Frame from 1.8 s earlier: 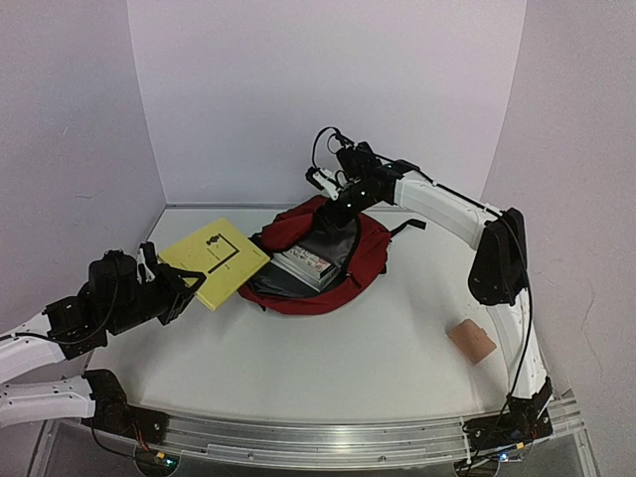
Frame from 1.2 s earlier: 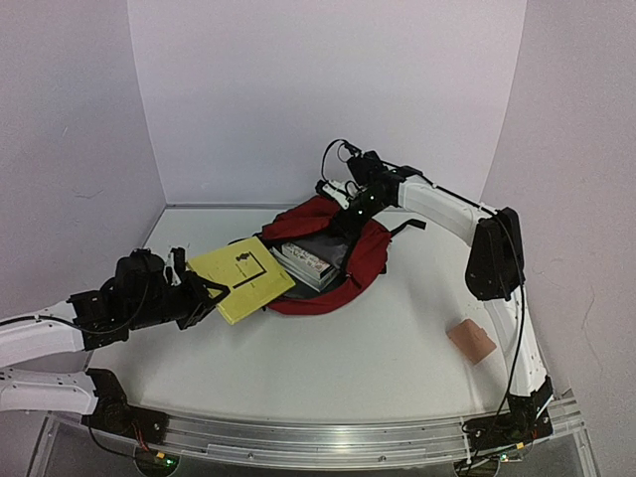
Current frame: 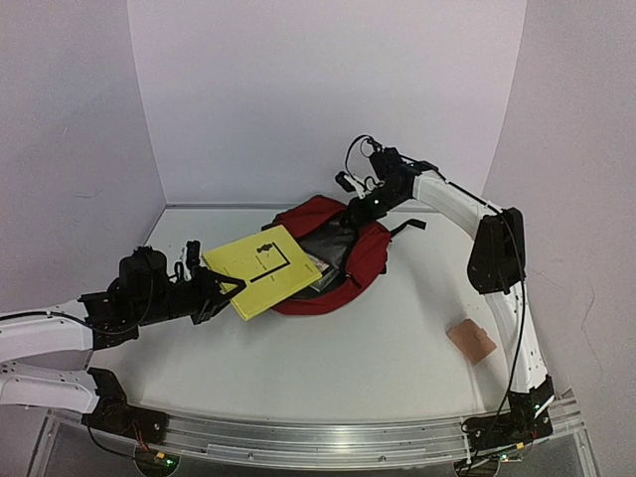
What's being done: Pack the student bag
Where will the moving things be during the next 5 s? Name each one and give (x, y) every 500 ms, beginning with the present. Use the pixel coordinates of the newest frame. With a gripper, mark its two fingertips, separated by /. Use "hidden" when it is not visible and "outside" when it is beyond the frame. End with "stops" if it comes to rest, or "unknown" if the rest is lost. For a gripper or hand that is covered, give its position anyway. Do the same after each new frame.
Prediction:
yellow book: (263, 270) (278, 272) (288, 260) (294, 241) (296, 252) (297, 258) (297, 258) (298, 257) (299, 254) (302, 250) (315, 239)
left gripper: (245, 284)/(238, 293) (261, 284)/(254, 293) (274, 271)/(269, 282) (298, 244)/(287, 260) (286, 252)/(278, 263) (281, 256)/(275, 266) (283, 261)/(275, 273) (275, 270)/(268, 280) (283, 267)/(277, 274) (292, 263)/(287, 268) (312, 248)/(307, 253)
right gripper: (341, 221)/(349, 227) (341, 193)/(346, 199) (339, 184)/(344, 190) (334, 191)/(339, 198) (334, 191)/(339, 198) (334, 191)/(339, 198) (334, 191)/(339, 198) (333, 193)/(337, 199) (331, 195)/(336, 202) (330, 198)/(335, 204) (330, 201)/(335, 207)

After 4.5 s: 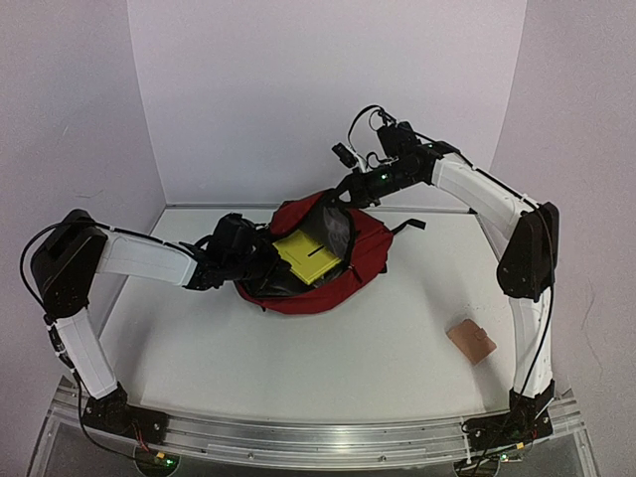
yellow book: (301, 250) (314, 240) (317, 237) hidden hidden hidden hidden hidden hidden hidden hidden
left gripper: (290, 264)/(285, 269) (311, 249)/(306, 254) (314, 247)/(309, 252) (270, 238)/(263, 252) (243, 247)/(237, 253) (246, 257)/(242, 262) (252, 250)/(247, 256) (255, 250)/(250, 256) (258, 267)/(253, 272) (267, 264)/(261, 272) (268, 263)/(262, 269)
right gripper: (330, 198)/(335, 204) (330, 201)/(335, 207) (321, 212)/(326, 218) (304, 265)/(309, 270) (308, 290)/(314, 294) (318, 288)/(324, 292) (325, 279)/(331, 283) (327, 271)/(332, 275) (319, 279)/(325, 283) (318, 299)/(324, 303) (317, 299)/(323, 303)

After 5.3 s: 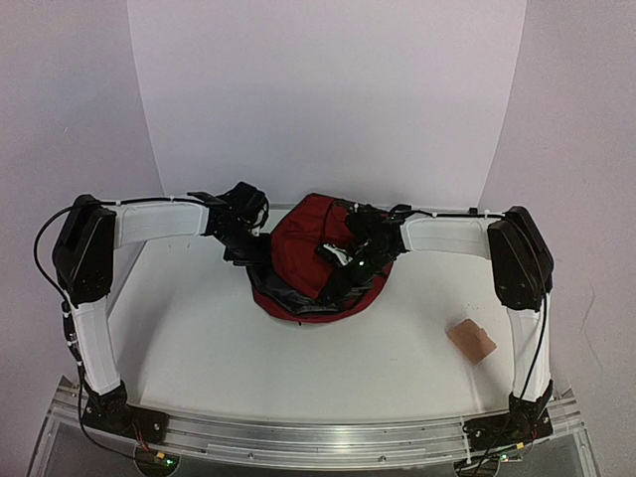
left gripper: (268, 262)/(262, 267) (269, 265)/(263, 269) (269, 267)/(263, 270) (264, 269)/(258, 273) (259, 271)/(254, 276) (254, 274)/(249, 279) (255, 282)/(250, 287) (272, 299)/(266, 304) (286, 311)/(279, 316) (294, 294)/(282, 309) (274, 271)/(268, 284)
right gripper: (317, 299)/(323, 303) (317, 299)/(323, 303) (316, 297)/(322, 301) (302, 272)/(308, 276) (288, 246)/(295, 250) (274, 224)/(281, 228) (255, 255)/(268, 259) (265, 258)/(276, 262) (275, 259)/(285, 263) (292, 250)/(300, 253) (346, 274)/(366, 278)

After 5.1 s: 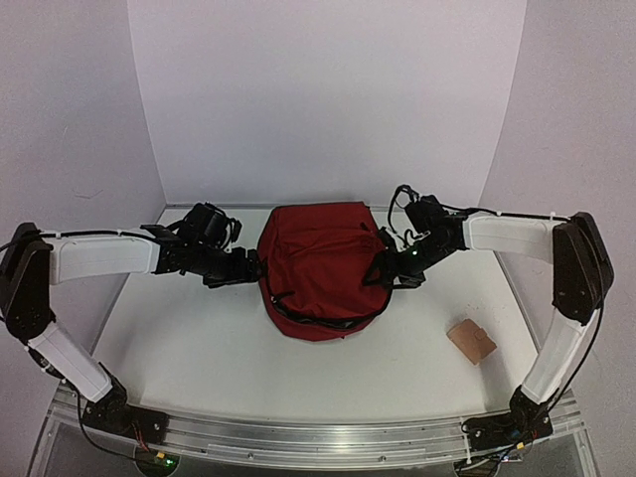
left gripper: (266, 264)/(263, 276) (272, 268)/(268, 277) (276, 272)/(271, 278) (276, 274)/(271, 280) (276, 274)/(271, 280) (276, 274)/(271, 280) (277, 275)/(272, 281) (277, 277)/(272, 283) stops
right gripper: (363, 282)/(388, 287) (327, 277)/(342, 281) (295, 282)/(304, 284) (286, 297)/(296, 299) (280, 299)/(292, 301) (279, 301)/(289, 303) (278, 304)/(285, 308) (278, 307)/(284, 311) (282, 311)/(288, 315) (288, 309)/(294, 312) (300, 306)/(306, 309)

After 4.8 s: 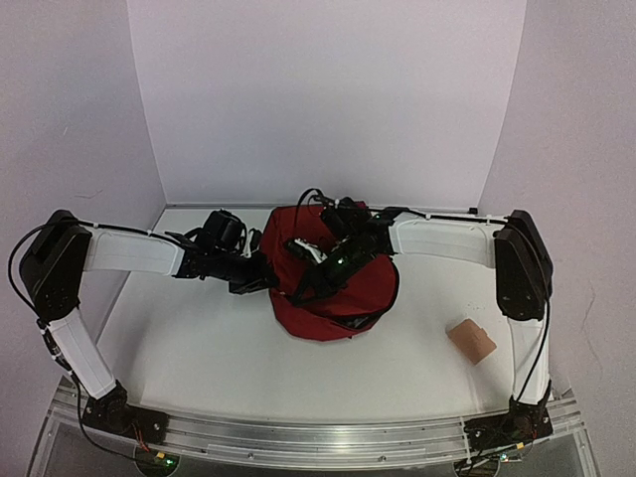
red backpack: (328, 270) (325, 269) (322, 269) (320, 268) (320, 268) (319, 267) (315, 270) (311, 273) (310, 274) (308, 275) (305, 276)
left gripper: (279, 280)/(275, 286) (270, 280)/(266, 285) (274, 278)/(270, 284) (283, 291)/(278, 297) (312, 326)/(307, 334) (312, 322)/(307, 330) (304, 322)/(299, 329) (295, 323)/(290, 329) (308, 326)/(303, 332) (315, 328)/(310, 334) (302, 329)/(297, 335)
right gripper: (292, 300)/(297, 303) (317, 317)/(323, 322) (323, 318)/(329, 323) (327, 319)/(333, 323) (327, 319)/(333, 323) (331, 318)/(337, 322) (341, 316)/(347, 320) (352, 314)/(357, 318) (361, 305)/(366, 309) (368, 296)/(373, 300) (366, 288)/(371, 291)

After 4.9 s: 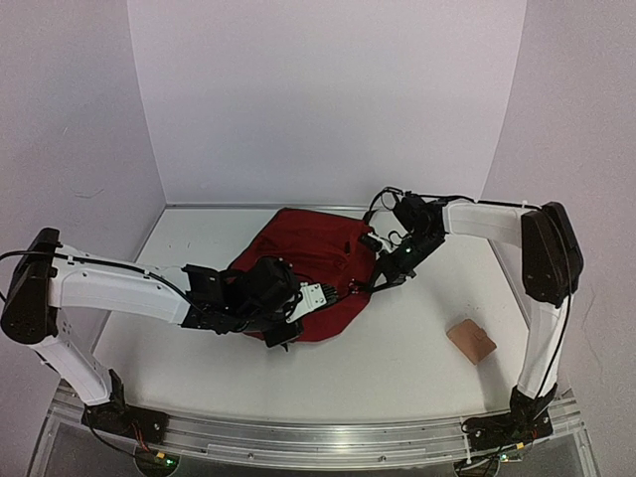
red backpack: (305, 275) (302, 277) (309, 276) (302, 275) (300, 278) (307, 285) (313, 291) (317, 295) stops
left gripper: (303, 328)/(298, 334) (297, 333)/(292, 339) (310, 333)/(305, 339) (281, 317)/(277, 323) (263, 302)/(258, 308) (267, 292)/(261, 298) (270, 282)/(264, 289) (265, 275)/(260, 283) (254, 269)/(250, 278) (250, 275)/(246, 282) (248, 274)/(246, 280)
right gripper: (367, 288)/(372, 291) (364, 288)/(369, 292) (381, 291)/(386, 295) (373, 271)/(383, 276) (367, 265)/(380, 270) (371, 279)/(382, 283) (375, 292)/(385, 296) (360, 292)/(369, 295) (333, 283)/(341, 286) (309, 301)/(318, 304) (300, 299)/(310, 303)

